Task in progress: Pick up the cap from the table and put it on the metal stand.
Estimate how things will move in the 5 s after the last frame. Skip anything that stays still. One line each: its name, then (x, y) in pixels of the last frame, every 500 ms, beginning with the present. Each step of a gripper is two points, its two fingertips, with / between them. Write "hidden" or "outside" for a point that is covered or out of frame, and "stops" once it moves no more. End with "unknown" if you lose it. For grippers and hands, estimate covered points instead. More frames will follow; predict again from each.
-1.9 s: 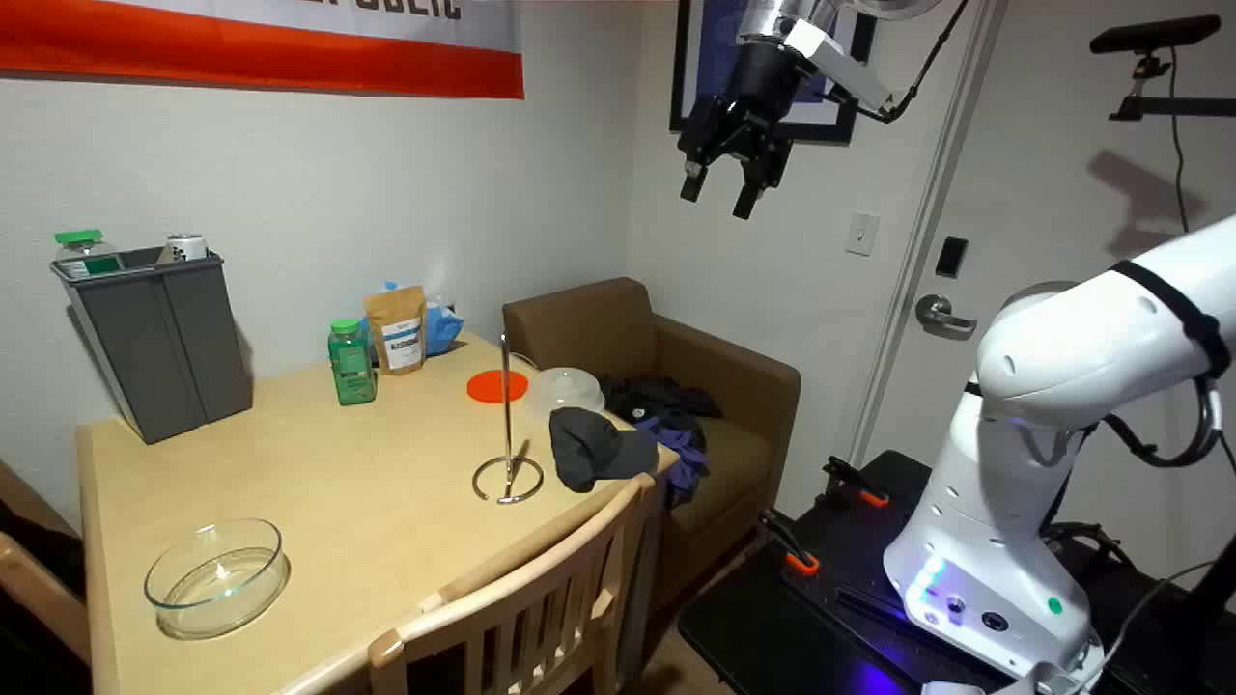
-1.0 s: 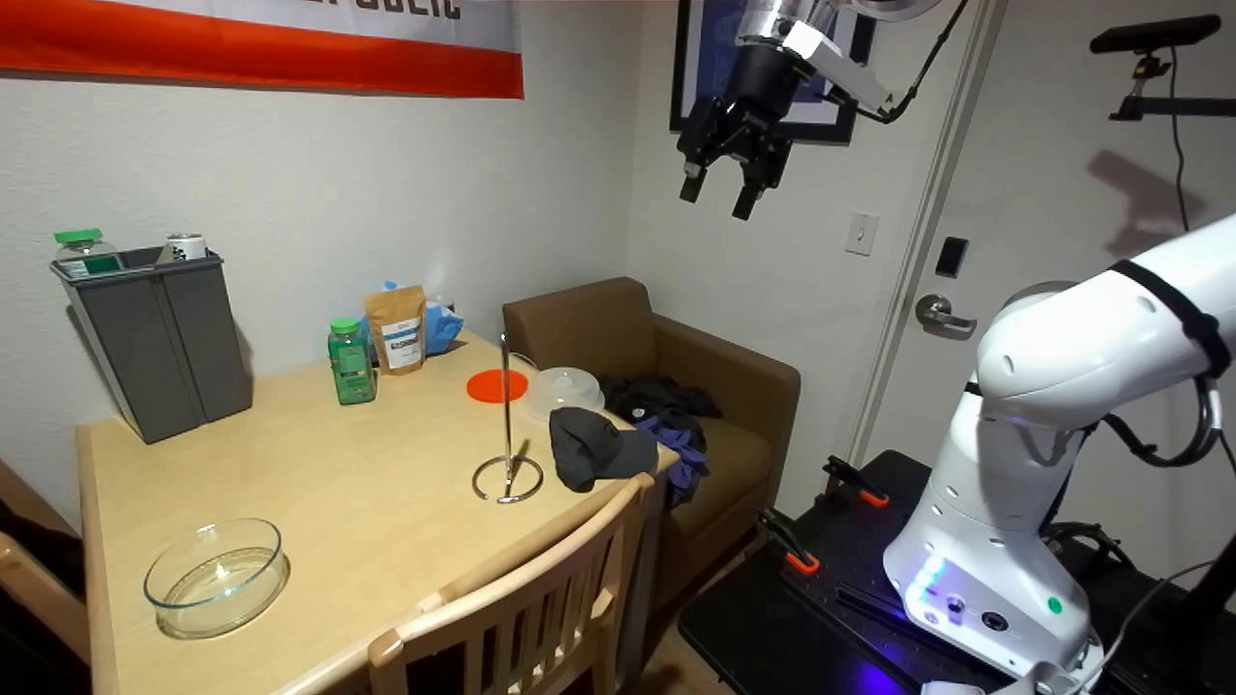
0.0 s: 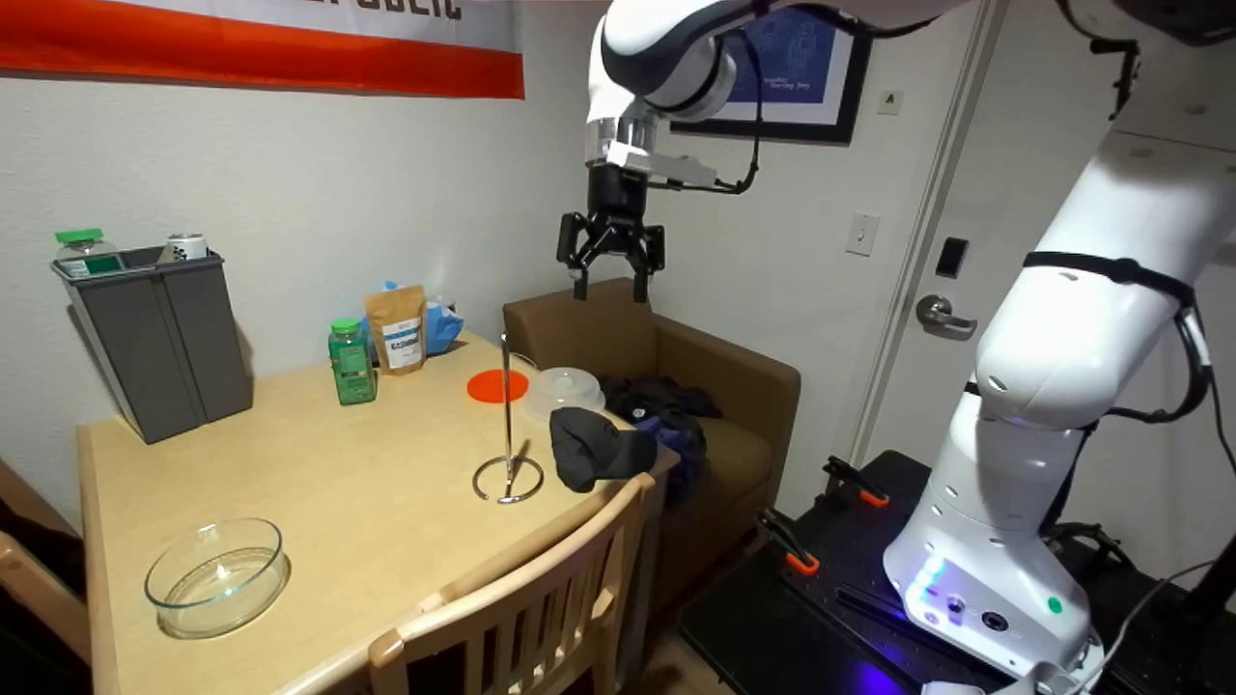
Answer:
gripper: (635, 302)/(582, 300) (629, 316)/(576, 316) (625, 351)/(572, 354) (634, 414)/(585, 427) (620, 428)/(571, 439) (615, 428)/(567, 439) (618, 457)/(571, 469) (594, 465)/(548, 478) (589, 460)/(545, 471) (586, 460)/(549, 468) (580, 468)/(569, 471)

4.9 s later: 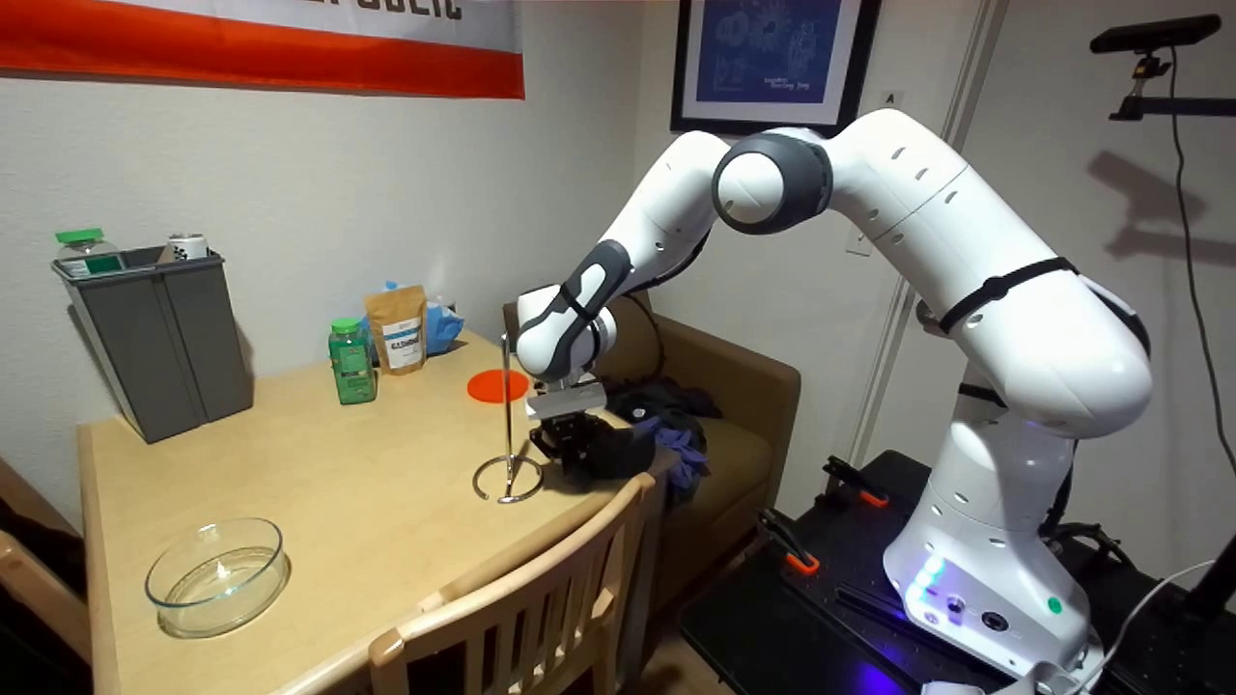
dark baseball cap: (601, 450) (604, 445) (597, 434) (600, 405) (590, 367) (573, 335) (548, 326) (523, 333) (514, 347) (505, 357) (499, 364)
gripper: (581, 468)/(566, 471) (574, 459)/(572, 459) (579, 424)/(578, 424) (594, 380)/(592, 380) (578, 332)/(576, 332) (561, 299)/(559, 299) (534, 296)/(532, 296) (511, 309)/(509, 309) (505, 325)/(503, 326) (510, 345)/(508, 345) (512, 351)/(510, 352)

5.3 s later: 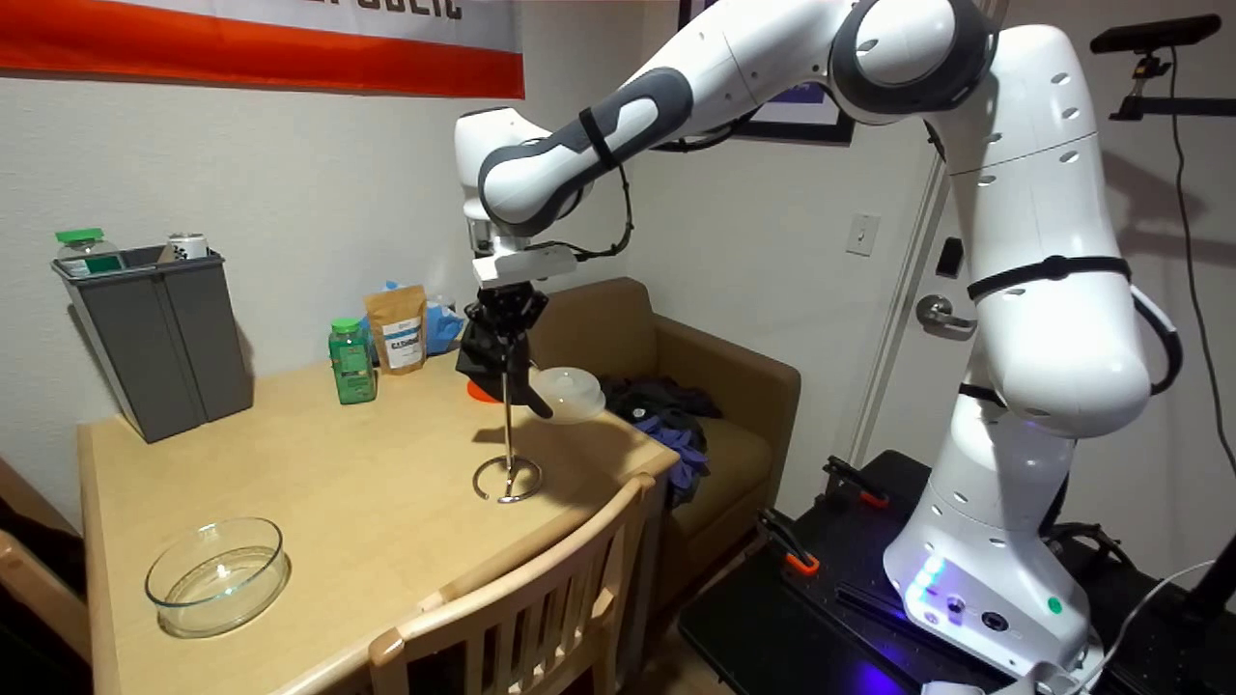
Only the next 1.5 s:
dark baseball cap: (498, 365) (500, 392) stops
gripper: (513, 353)/(511, 353) (525, 350)/(500, 356) (532, 325)/(480, 336) (547, 323)/(494, 336)

